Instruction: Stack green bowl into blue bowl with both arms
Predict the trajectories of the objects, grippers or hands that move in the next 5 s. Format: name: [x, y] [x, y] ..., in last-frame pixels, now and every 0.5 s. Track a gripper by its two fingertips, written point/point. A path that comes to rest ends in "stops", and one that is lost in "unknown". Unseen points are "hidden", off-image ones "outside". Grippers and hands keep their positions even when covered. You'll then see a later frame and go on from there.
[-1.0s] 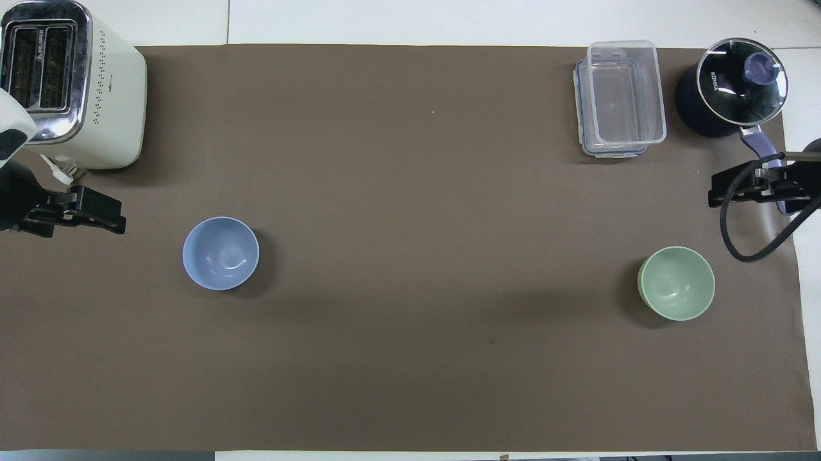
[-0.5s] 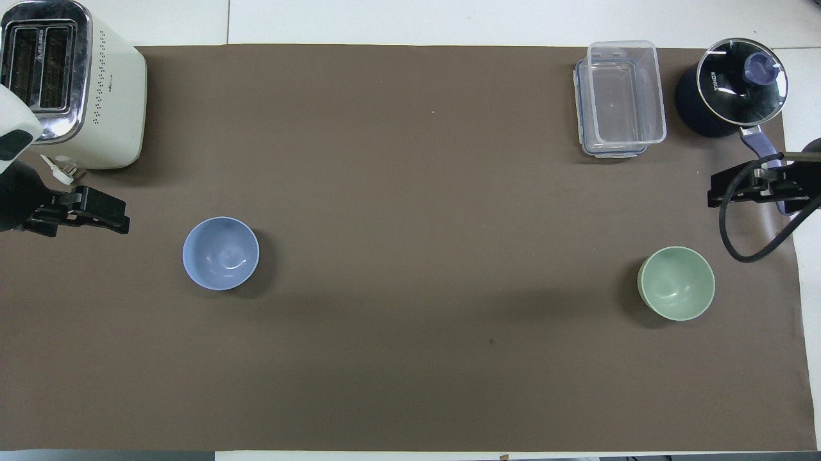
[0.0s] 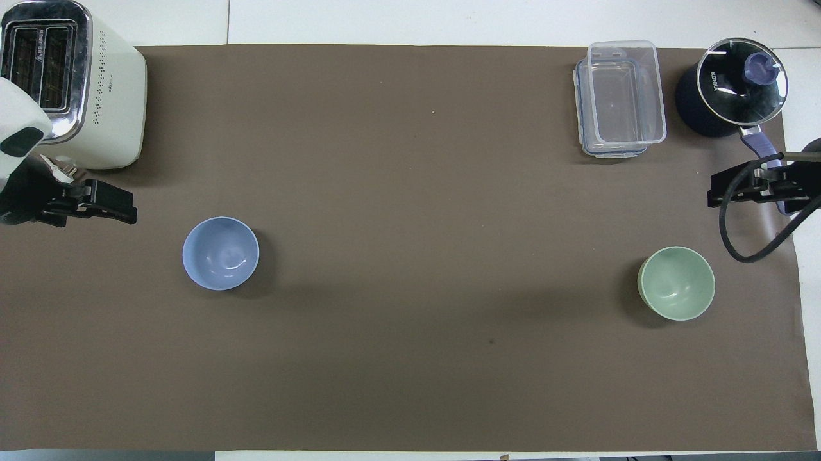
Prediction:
blue bowl: [221, 254] [221, 254] [221, 253] [222, 251] [271, 216] [413, 258] [436, 276] stops
green bowl: [676, 283] [676, 283] [676, 283] [676, 283] [676, 283] [676, 283] [682, 278] [659, 241] [527, 243] [451, 255] [437, 269]
robot's left gripper: [128, 214]/[62, 218] [187, 230]/[135, 231] [208, 248]/[172, 247] [195, 250]/[184, 249] [232, 217]/[229, 218] [375, 257]/[372, 257] [401, 276]/[399, 276] [401, 260]/[370, 264] [263, 196]/[208, 208] [132, 204]/[71, 209] [118, 218]/[51, 221]
robot's right gripper: [788, 204]/[714, 199] [787, 204]/[714, 199] [790, 230]/[724, 224] [755, 268]/[700, 263] [748, 282]/[699, 279] [724, 287]/[702, 286] [720, 276]/[718, 276] [696, 239]/[693, 239] [565, 242]/[563, 241] [478, 266]/[476, 265] [477, 273]/[474, 273]

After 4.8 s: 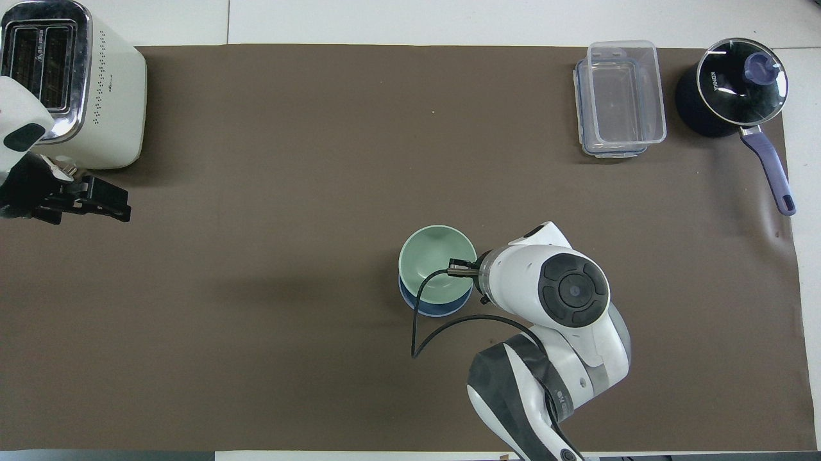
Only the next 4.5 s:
green bowl: [437, 264] [435, 278] stops
robot's left gripper: [122, 212]/[57, 215] [116, 230]/[48, 233] [117, 228]/[47, 232] [111, 224]/[41, 228] stops
robot's right gripper: [476, 269]/[474, 269] [473, 282]/[471, 282] [478, 287]/[470, 286] [528, 278]/[480, 270] [655, 249]/[604, 240] [715, 213]/[655, 207] [751, 188]/[683, 183] [756, 205]/[688, 202] stops

